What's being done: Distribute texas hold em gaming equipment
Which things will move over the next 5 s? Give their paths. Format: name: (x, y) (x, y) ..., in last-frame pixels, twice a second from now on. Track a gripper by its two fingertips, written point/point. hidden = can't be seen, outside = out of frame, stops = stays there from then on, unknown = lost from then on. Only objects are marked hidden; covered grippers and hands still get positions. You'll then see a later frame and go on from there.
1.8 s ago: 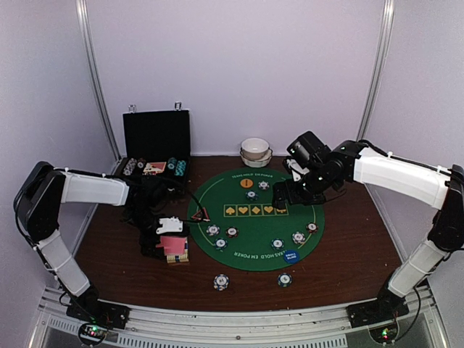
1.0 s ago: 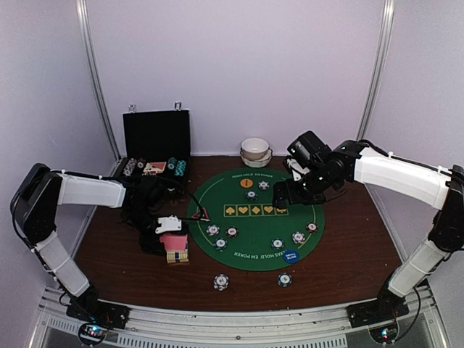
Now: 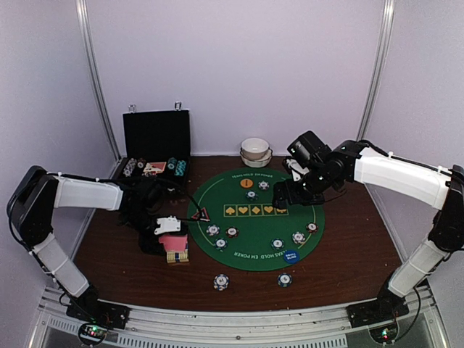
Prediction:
deck of red-backed cards: (173, 243) (171, 244) (171, 238) (175, 221) (178, 206) (180, 201) (182, 197) (181, 194) (179, 194) stops
red-backed playing card: (173, 243) (171, 244) (171, 238) (175, 220) (178, 205) (180, 200) (182, 195) stops
robot's left gripper: (164, 237)/(164, 254) (162, 239)/(161, 256) (163, 232)/(163, 250) (166, 220)/(167, 237) (170, 203)/(172, 221) (172, 199)/(174, 216) (174, 194)/(176, 211) (175, 189)/(178, 213) (178, 185)/(176, 211) (180, 189)/(177, 211) (180, 190)/(177, 209)
robot's right gripper: (273, 205)/(299, 202) (269, 203)/(295, 201) (264, 203)/(289, 203) (240, 199)/(263, 207) (203, 204)/(221, 219) (190, 194)/(201, 210) (183, 191)/(188, 203) (181, 195)/(182, 198) (179, 194)/(180, 197) stops

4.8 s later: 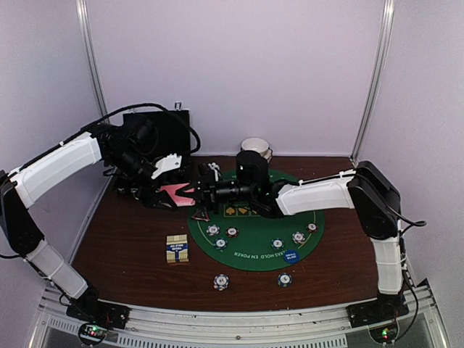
deck of red-backed cards: (178, 195) (178, 197) (178, 199) (177, 201) (177, 203) (177, 203) (176, 203) (176, 204) (176, 204) (174, 206) (164, 209)
red-backed playing card: (178, 194) (179, 196) (180, 198) (181, 200) (183, 201) (183, 201) (182, 202) (184, 202) (191, 201) (209, 190) (219, 181)
red-backed playing card: hidden hidden hidden hidden hidden hidden hidden hidden (179, 203) (177, 205) (167, 207)
robot's left gripper: (179, 190)/(177, 210) (180, 191)/(177, 209) (180, 194)/(176, 212) (179, 196)/(175, 214) (179, 197)/(176, 216) (178, 197)/(175, 216) (177, 198)/(174, 217) (177, 198)/(174, 216) (176, 197)/(173, 216) (172, 200)/(170, 219) (162, 203)/(160, 222)
robot's right gripper: (177, 194)/(178, 198) (176, 193)/(179, 201) (176, 196)/(182, 208) (183, 197)/(191, 208) (189, 194)/(196, 204) (193, 201)/(197, 207) (195, 200)/(198, 203) (192, 198)/(193, 201) (200, 203)/(200, 203) (220, 192)/(220, 192) (228, 180)/(228, 180)

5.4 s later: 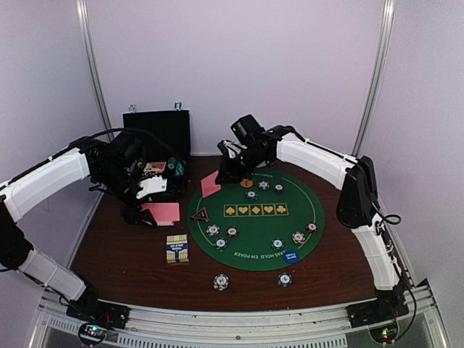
deck of red-backed cards: (160, 214) (159, 215) (160, 215) (164, 211) (166, 208) stops
red-backed playing card: (212, 183) (199, 207) stops
red-backed playing card: (162, 212) (162, 212) (162, 214) (167, 209) (169, 205) (170, 202) (171, 202) (172, 202) (174, 201) (179, 201) (183, 200)
robot's left gripper: (157, 208)/(155, 226) (156, 208)/(154, 227) (156, 210)/(155, 228) (161, 206)/(160, 223) (162, 203)/(162, 220) (164, 199)/(164, 217) stops
robot's right gripper: (218, 183)/(218, 183) (208, 205)/(208, 205) (214, 205)/(226, 210) (208, 186)/(223, 198) (181, 195)/(194, 210) (171, 197)/(184, 213) (161, 202)/(174, 218) (165, 203)/(176, 218) (172, 201)/(182, 217) (179, 197)/(185, 205) (190, 200)/(191, 202)

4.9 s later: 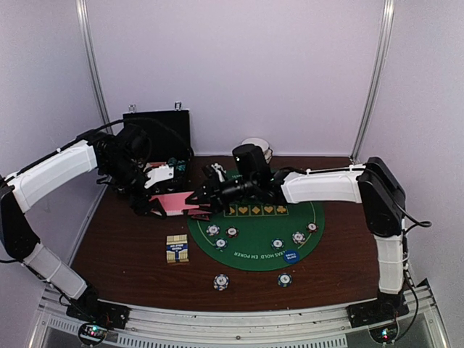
red-backed playing card: (181, 201) (190, 197) (230, 176) (250, 170) (249, 179) (249, 185) (249, 185) (249, 185) hidden hidden hidden
robot's right gripper: (187, 202)/(189, 205) (198, 198)/(198, 198) (241, 172)/(241, 172) (256, 169)/(256, 169) (255, 180)/(256, 180) (256, 178)/(266, 184) (254, 159)/(274, 168) (224, 175)/(242, 188) (185, 189)/(199, 206) (175, 195)/(188, 213) (164, 197)/(175, 215)

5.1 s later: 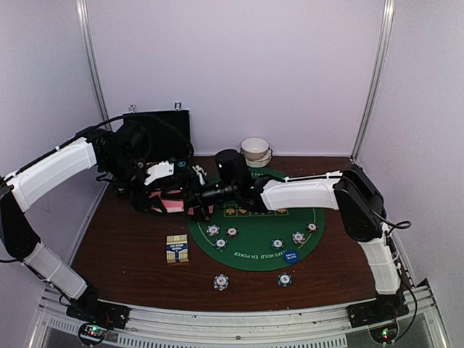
red-backed playing card: (167, 199) (167, 198) (169, 198) (172, 199) (176, 199) (178, 199) (180, 199) (221, 213) (262, 227) (272, 231) (271, 232)
robot's right gripper: (162, 197)/(173, 214) (161, 200)/(171, 216) (167, 201)/(174, 214) (172, 200)/(179, 212) (179, 193)/(184, 202) (186, 200)/(187, 202) (194, 200)/(194, 200) (239, 197)/(239, 197) (278, 224)/(278, 224) (284, 230)/(284, 230) (281, 225)/(284, 227)

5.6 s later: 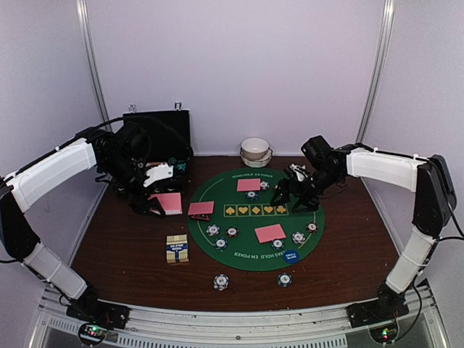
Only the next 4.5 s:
robot's right gripper: (271, 205)/(291, 212) (222, 189)/(242, 201) (180, 195)/(196, 212) (166, 196)/(179, 214) (156, 200)/(167, 217) (165, 202)/(173, 216) (169, 202)/(175, 212) (174, 201)/(179, 210) (182, 200)/(185, 205) (187, 200)/(189, 202)

